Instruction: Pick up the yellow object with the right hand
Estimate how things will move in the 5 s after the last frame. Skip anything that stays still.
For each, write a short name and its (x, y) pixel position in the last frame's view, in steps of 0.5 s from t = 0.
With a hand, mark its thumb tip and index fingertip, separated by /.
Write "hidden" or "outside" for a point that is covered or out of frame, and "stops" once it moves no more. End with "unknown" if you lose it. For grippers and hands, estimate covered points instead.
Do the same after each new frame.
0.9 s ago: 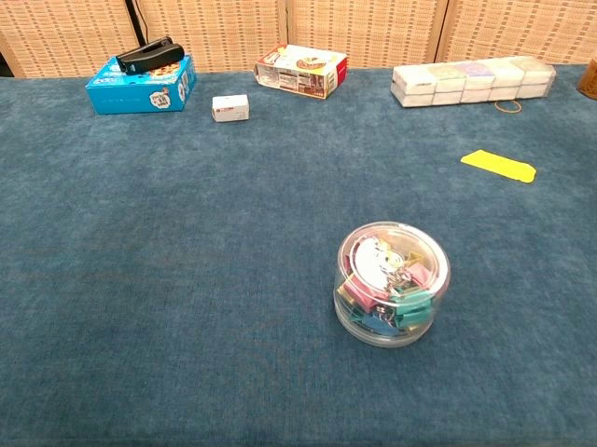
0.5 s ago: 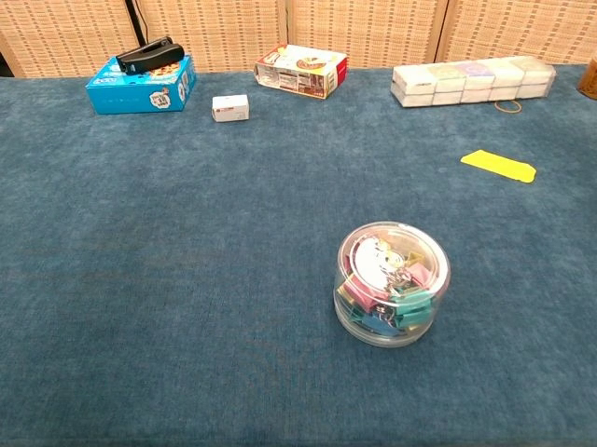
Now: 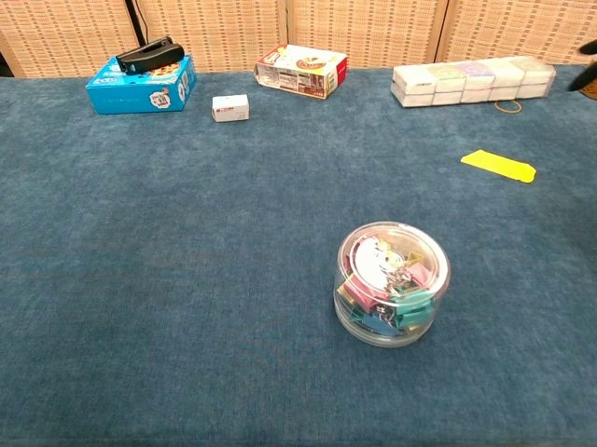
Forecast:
right robot hand: (595, 154)/(569, 89) (543, 173)/(504, 109) (513, 185)/(465, 124) (516, 186)/(467, 129) (519, 186)/(471, 131) (515, 181)/(469, 129) (507, 170)/(466, 120) (512, 168)/(478, 126) (519, 169)/(496, 144) (513, 164)/(507, 151) (509, 162)/(509, 153)

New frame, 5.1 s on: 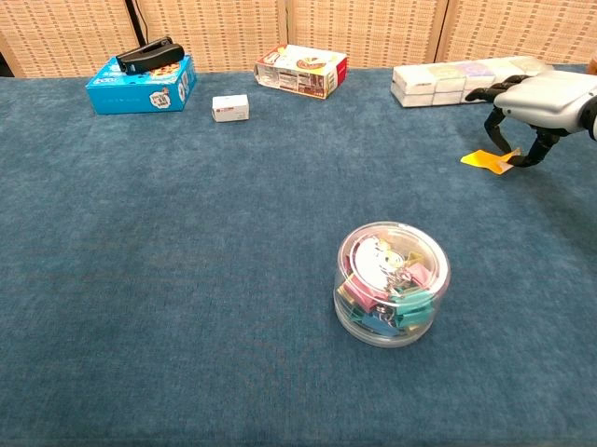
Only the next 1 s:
yellow tape strip: (492, 161) (447, 142) (420, 97)
right robot hand: (508, 162)/(509, 153) (448, 129)/(447, 119) (427, 79)/(429, 68)

